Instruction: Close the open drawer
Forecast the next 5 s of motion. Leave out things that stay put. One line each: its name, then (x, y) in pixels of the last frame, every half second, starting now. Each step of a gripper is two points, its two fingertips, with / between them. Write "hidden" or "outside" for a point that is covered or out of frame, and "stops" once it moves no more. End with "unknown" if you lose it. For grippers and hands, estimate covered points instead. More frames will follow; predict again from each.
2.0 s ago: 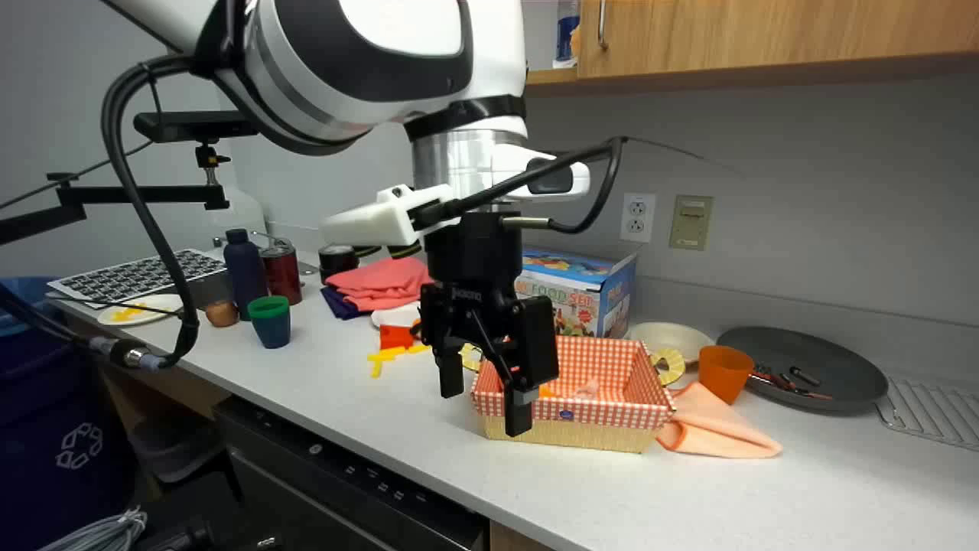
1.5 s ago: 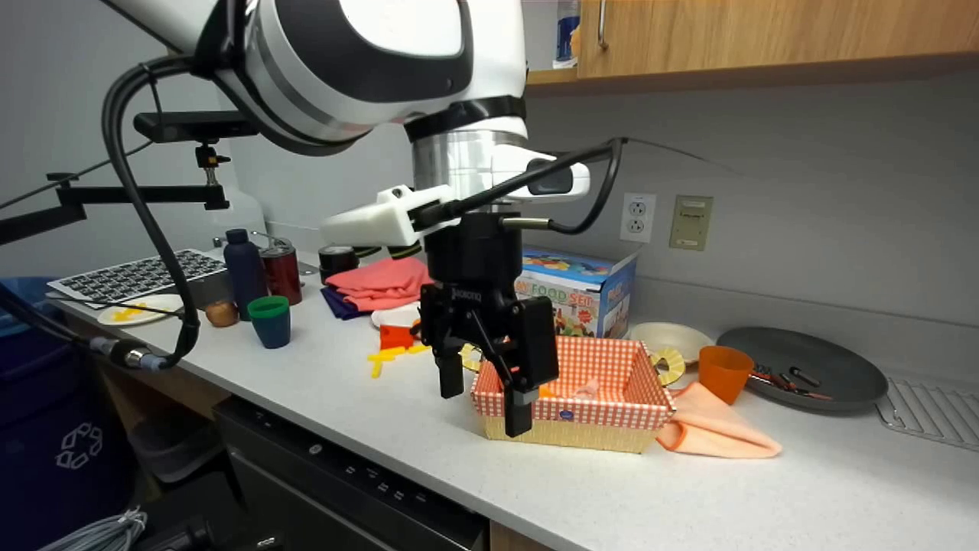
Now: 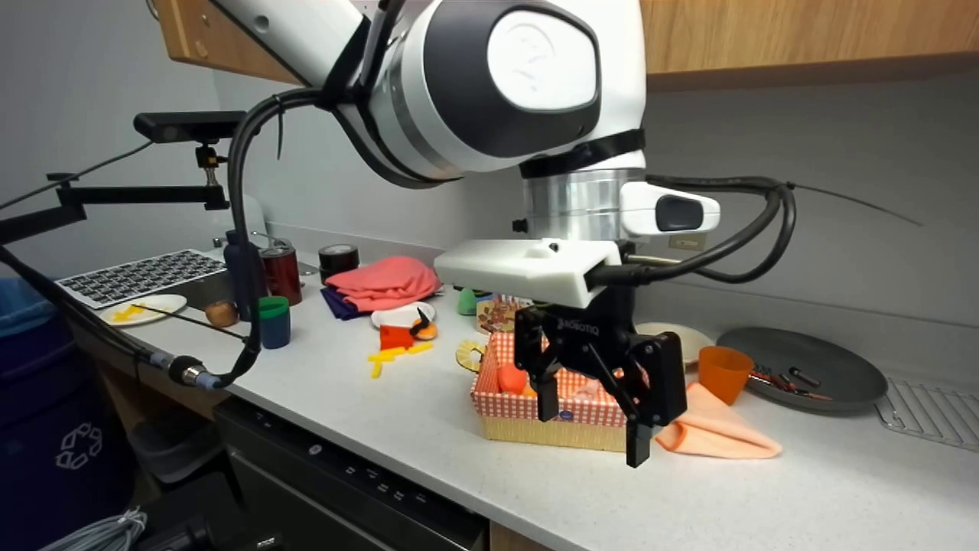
black two-finger gripper: (548, 418)/(636, 464) (530, 401)/(618, 442) (513, 385)/(599, 421) (496, 368)/(581, 397) (480, 346)/(561, 362) (464, 324)/(542, 327) (452, 325)/(529, 321) (449, 343)/(526, 343) (445, 362)/(523, 365) (439, 371)/(517, 373) (395, 328)/(474, 323)

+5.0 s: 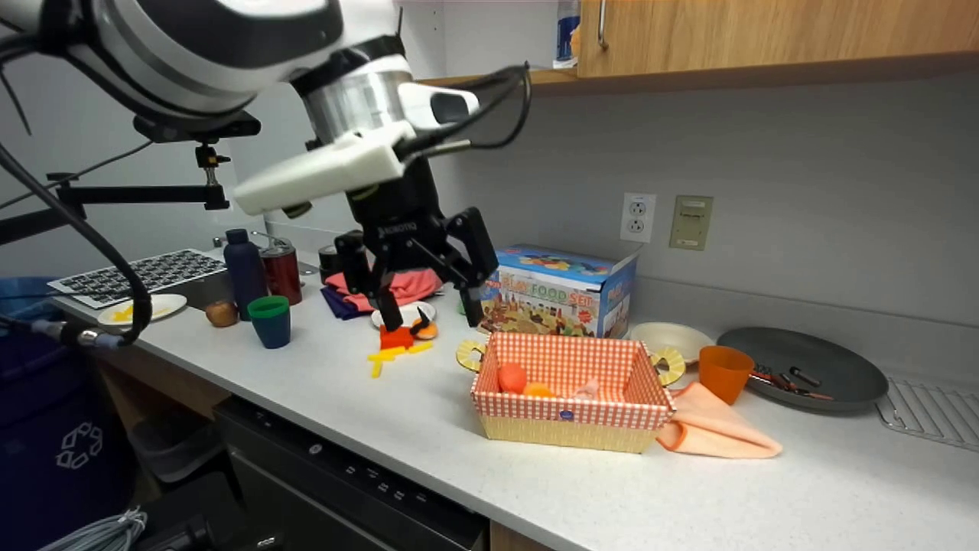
wooden cabinet door with metal handle: (257, 38) (257, 38) (257, 38) (257, 38) (261, 38) (271, 37) (280, 37) (332, 34) (362, 37) stops
black two-finger gripper: (395, 328)/(474, 323) (308, 260)/(393, 233) (245, 159)/(317, 92) (182, 71)/(248, 17) (138, 17)/(202, 0) outside outside outside outside (419, 68)/(437, 3) (318, 113)/(373, 40)

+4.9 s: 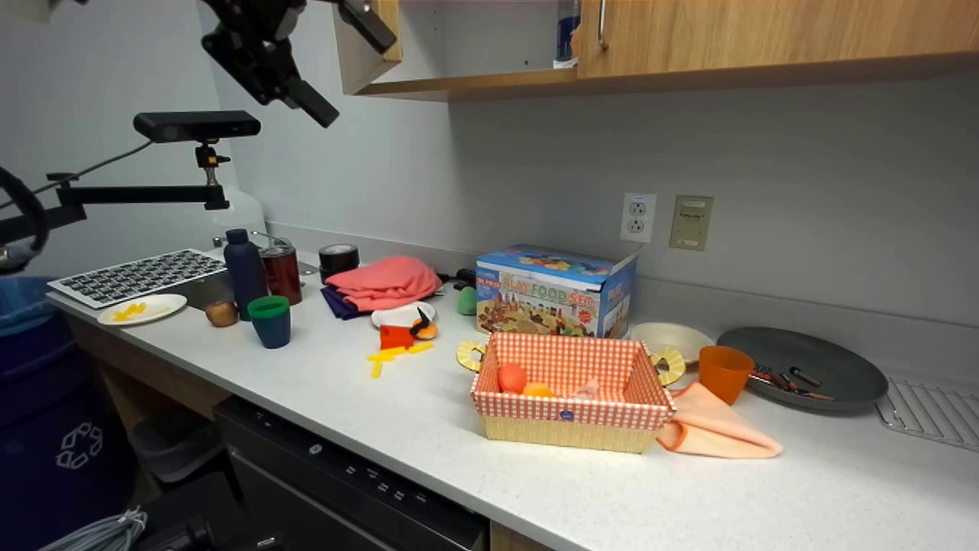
wooden cabinet door with metal handle: (367, 38) (367, 38) (367, 38) (367, 38) (367, 38) (371, 38) (386, 39) (402, 40) (407, 40) stops
black two-finger gripper: (330, 121)/(387, 46) (240, 64)/(285, 3) outside outside outside outside outside outside outside outside outside

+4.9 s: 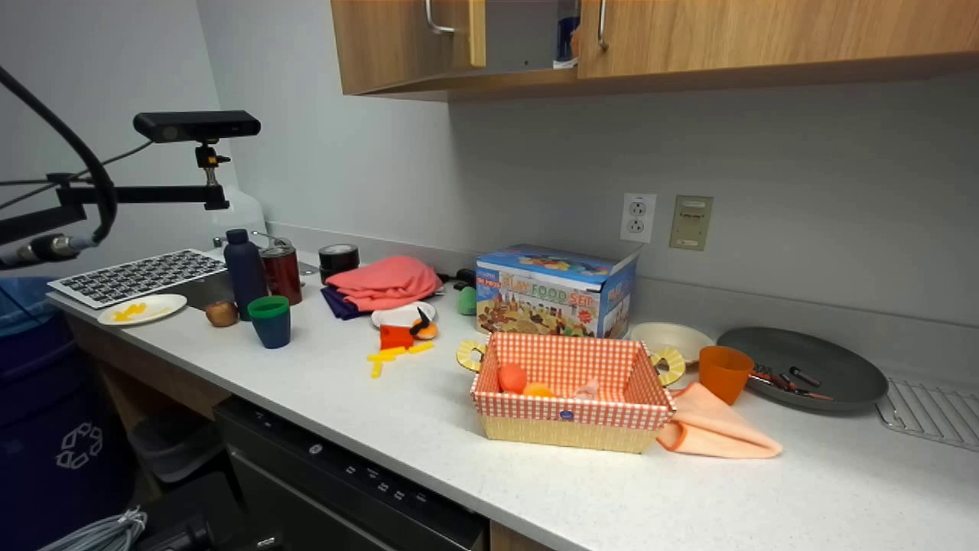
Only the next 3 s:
wooden cabinet door with metal handle: (408, 40) (437, 41) (456, 43) stops
black two-finger gripper: outside outside outside outside (441, 5)/(452, 0) (383, 37)/(403, 0) (377, 38)/(398, 0)

